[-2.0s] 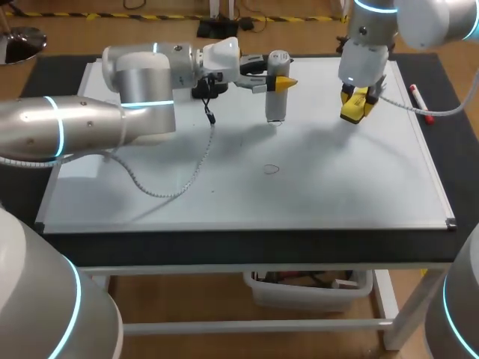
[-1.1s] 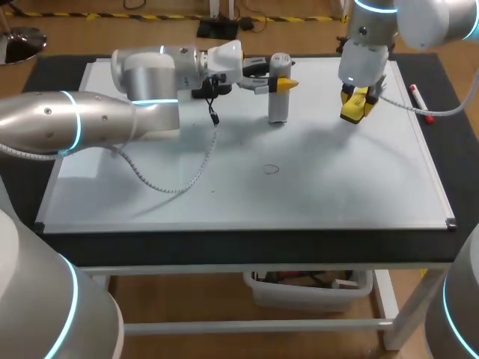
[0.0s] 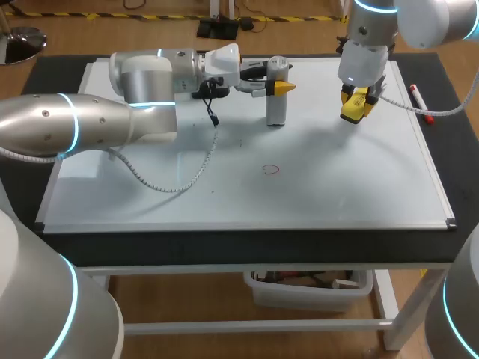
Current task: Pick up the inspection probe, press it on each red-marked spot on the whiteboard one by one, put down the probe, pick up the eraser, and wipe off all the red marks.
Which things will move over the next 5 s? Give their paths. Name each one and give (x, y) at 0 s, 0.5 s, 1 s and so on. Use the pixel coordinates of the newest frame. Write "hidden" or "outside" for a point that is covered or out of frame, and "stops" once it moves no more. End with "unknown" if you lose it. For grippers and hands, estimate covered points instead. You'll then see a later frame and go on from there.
grey cylindrical inspection probe: (278, 91) (271, 79) (229, 78) (187, 77) (151, 87) stops
yellow whiteboard eraser: (356, 105) (356, 105) (356, 105) (356, 105) (356, 105) (320, 101) (284, 103) (267, 109) (264, 116) (267, 119) (277, 120)
robot's left gripper: (288, 75) (282, 63) (243, 55) (196, 58) (159, 66) stops
robot's right gripper: (357, 108) (357, 108) (357, 108) (357, 108) (357, 108) (322, 105) (285, 104) (264, 115) (266, 120) (268, 123) (279, 124)

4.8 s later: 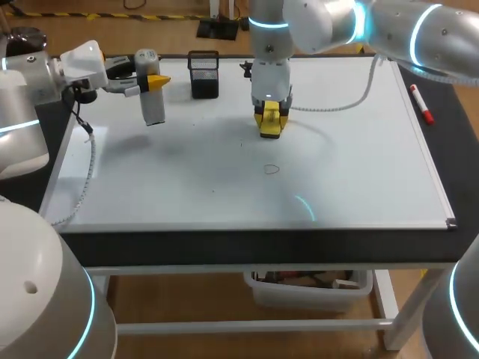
grey cylindrical inspection probe: (150, 87) (150, 87) (150, 87) (150, 87) (150, 87) (150, 87) (161, 95) (176, 106) (212, 131) (244, 141) (263, 140)
yellow whiteboard eraser: (271, 120) (287, 121) (300, 115) (322, 108) (344, 108) (360, 110) stops
robot's left gripper: (158, 67) (158, 67) (158, 67) (158, 67) (158, 67) (158, 67) (158, 67) (185, 88) (226, 116) (257, 126) (279, 124)
robot's right gripper: (273, 124) (289, 126) (300, 122) (323, 108) (351, 113) (360, 114) stops

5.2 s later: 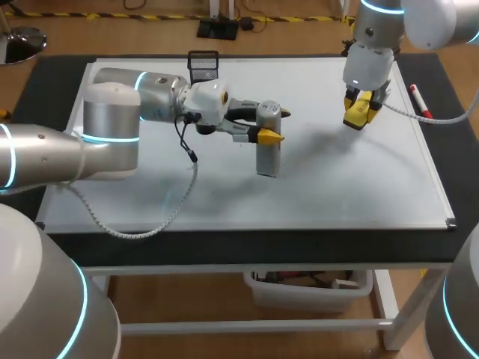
grey cylindrical inspection probe: (268, 139) (275, 138) (273, 137) (272, 138) (264, 133) (251, 123) (238, 114) (200, 109) (161, 109) (150, 110) (150, 110)
yellow whiteboard eraser: (360, 110) (360, 110) (360, 110) (360, 110) (360, 110) (360, 110) (360, 110) (360, 110) (360, 110) (356, 111) (322, 124)
robot's left gripper: (281, 123) (289, 121) (287, 121) (285, 123) (285, 123) (284, 117) (253, 97) (204, 89) (165, 89) (156, 89) (156, 89)
robot's right gripper: (361, 114) (361, 114) (361, 114) (361, 114) (361, 114) (361, 114) (361, 114) (361, 114) (361, 114) (360, 114) (324, 128)

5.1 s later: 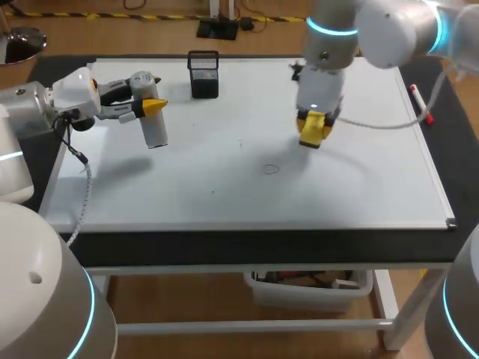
yellow whiteboard eraser: (314, 128) (267, 144) (256, 156) (256, 165) (261, 167) (273, 168) (285, 165) (295, 147) (299, 135) (298, 122) (295, 103)
robot's right gripper: (316, 131) (269, 148) (256, 160) (258, 169) (261, 171) (273, 172) (288, 171) (296, 145) (301, 140) (303, 120) (304, 99)

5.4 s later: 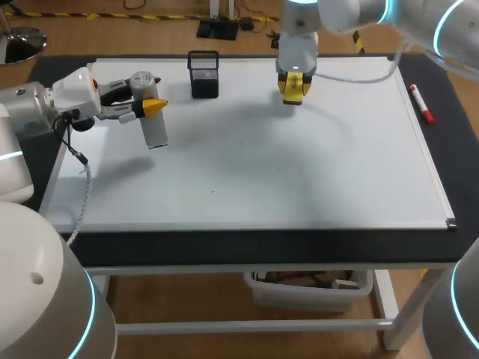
grey cylindrical inspection probe: (150, 110) (150, 110) (150, 110) (150, 110) (150, 110) (150, 110) (150, 110) (161, 78) (179, 50) (190, 36) (194, 31)
robot's left gripper: (156, 89) (156, 89) (156, 89) (156, 89) (156, 89) (156, 89) (156, 89) (164, 59) (188, 28) (203, 6) (204, 5)
robot's right gripper: (295, 90) (288, 87) (288, 90) (288, 89) (310, 70) (334, 46) (353, 30) stops

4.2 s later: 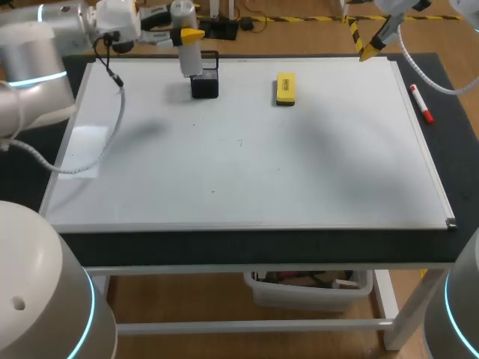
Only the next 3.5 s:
grey cylindrical inspection probe: (187, 39) (191, 34) (195, 28) (198, 35) (201, 41) (203, 48) (202, 54) (203, 55)
robot's left gripper: (196, 18) (204, 5) (204, 8) (207, 14) (210, 22) (211, 30) (210, 36) (211, 38)

